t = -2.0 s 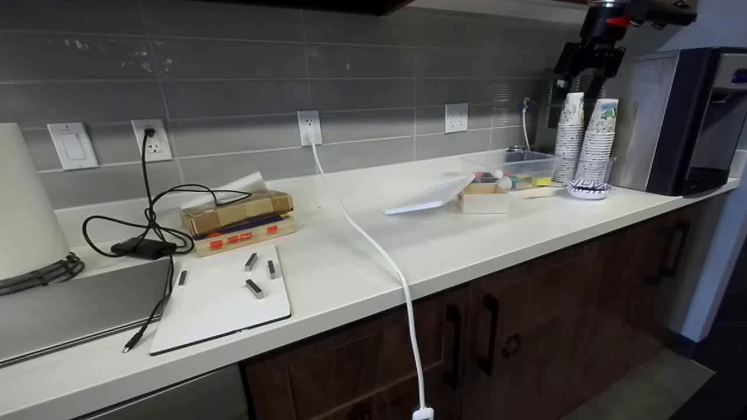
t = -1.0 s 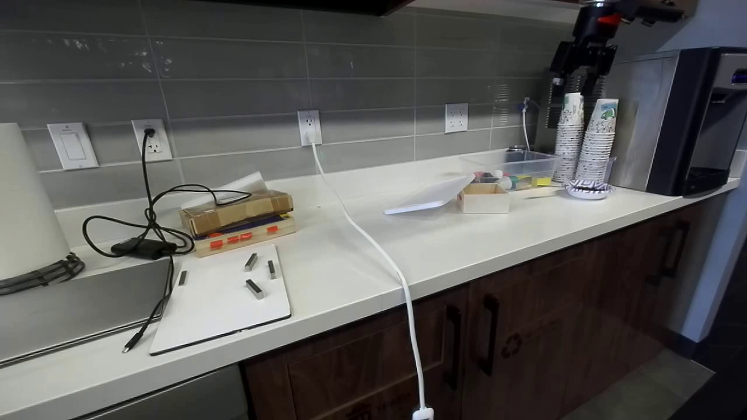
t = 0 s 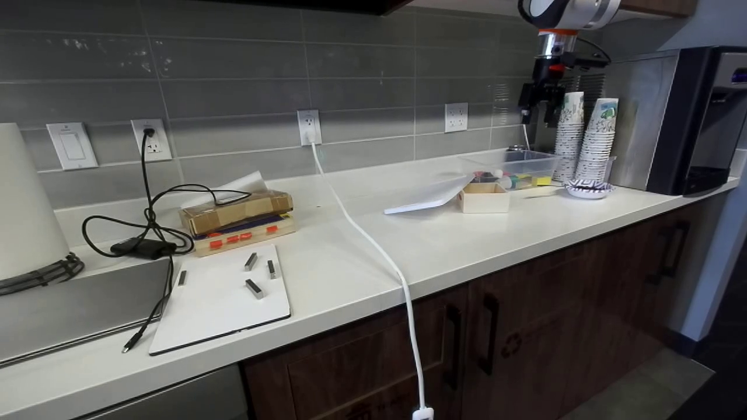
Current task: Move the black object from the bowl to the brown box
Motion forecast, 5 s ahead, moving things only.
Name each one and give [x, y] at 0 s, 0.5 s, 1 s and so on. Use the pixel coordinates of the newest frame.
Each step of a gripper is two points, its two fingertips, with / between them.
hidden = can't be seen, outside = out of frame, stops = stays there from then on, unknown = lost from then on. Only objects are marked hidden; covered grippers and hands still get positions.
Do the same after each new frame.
gripper: [547, 123]/[527, 125] [534, 134]/[514, 136] [523, 141]/[504, 143] [517, 148]/[498, 151] [516, 152]/[496, 154] [518, 155]/[497, 157] [521, 161]/[500, 162] [522, 160]/[500, 162] [521, 157]/[501, 160] [518, 159]/[498, 161] [516, 163]/[496, 165]

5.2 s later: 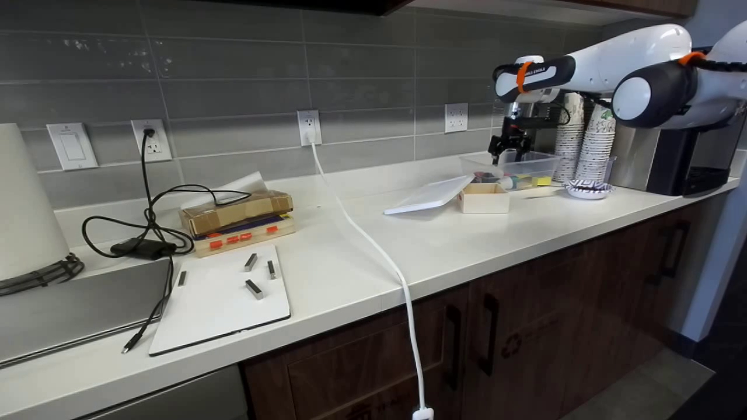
small black object: [488, 178] [491, 180] [496, 182] [499, 183] [500, 183] [500, 183] [501, 183] [501, 183] [501, 183] [505, 183] [509, 181]
gripper: [517, 164]/[496, 166] [522, 169]/[500, 169] [528, 174]/[506, 173] [531, 176]/[508, 176] [528, 174]/[505, 173] [522, 171]/[500, 172] [518, 173]/[497, 174] [521, 185]/[499, 185] [522, 186]/[500, 186] [516, 190]/[504, 190] [512, 190]/[508, 190]

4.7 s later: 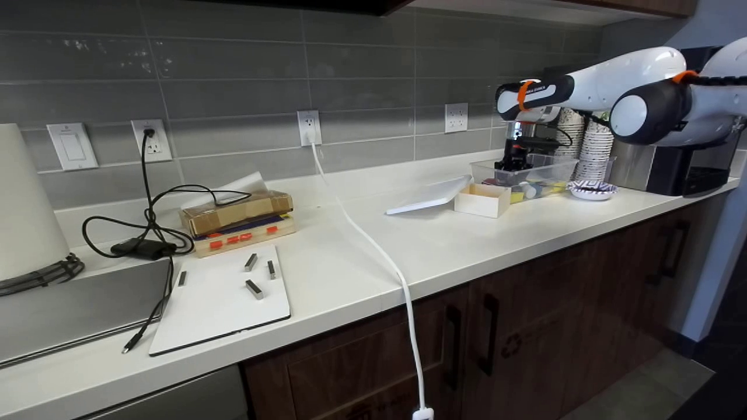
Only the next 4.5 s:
small black object: [508, 182] [510, 180] [516, 167] [513, 146] [510, 145] [508, 145] [503, 149] [499, 169] [494, 178] [483, 181]
gripper: [513, 191]/[506, 191] [513, 189]/[509, 189] [518, 169]/[514, 169] [514, 144]/[510, 144] [505, 143]/[501, 142] [507, 146]/[504, 145] [502, 153]/[499, 152] [498, 172]/[494, 172] [492, 181]/[489, 181] [481, 181]/[477, 180]

